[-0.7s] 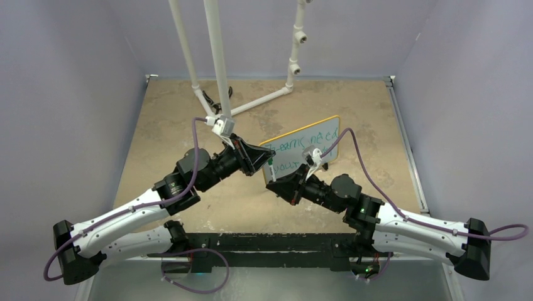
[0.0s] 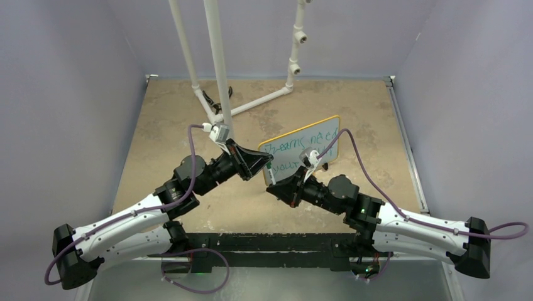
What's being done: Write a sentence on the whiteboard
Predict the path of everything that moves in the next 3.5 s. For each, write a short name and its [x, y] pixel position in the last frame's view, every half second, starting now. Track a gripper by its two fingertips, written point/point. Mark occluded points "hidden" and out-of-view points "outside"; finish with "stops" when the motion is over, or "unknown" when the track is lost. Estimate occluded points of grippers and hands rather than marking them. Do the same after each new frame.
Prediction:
white marker with green cap: [272, 176] [271, 177] [275, 172] [286, 157] [283, 172] [274, 196] [273, 201] [274, 201]
robot's left gripper: [272, 157]/[273, 158] [270, 160]/[272, 161] [270, 160]/[272, 161] [274, 159]/[285, 167] [251, 143]/[269, 152] [216, 139]/[234, 142] [189, 142]/[210, 140] [165, 134]/[188, 129]
robot's right gripper: [269, 184]/[269, 184] [269, 184]/[269, 184] [268, 183]/[268, 183] [280, 169]/[281, 169] [274, 188]/[274, 188] [270, 209]/[276, 204] [268, 184]/[288, 172] [323, 118]/[347, 119]

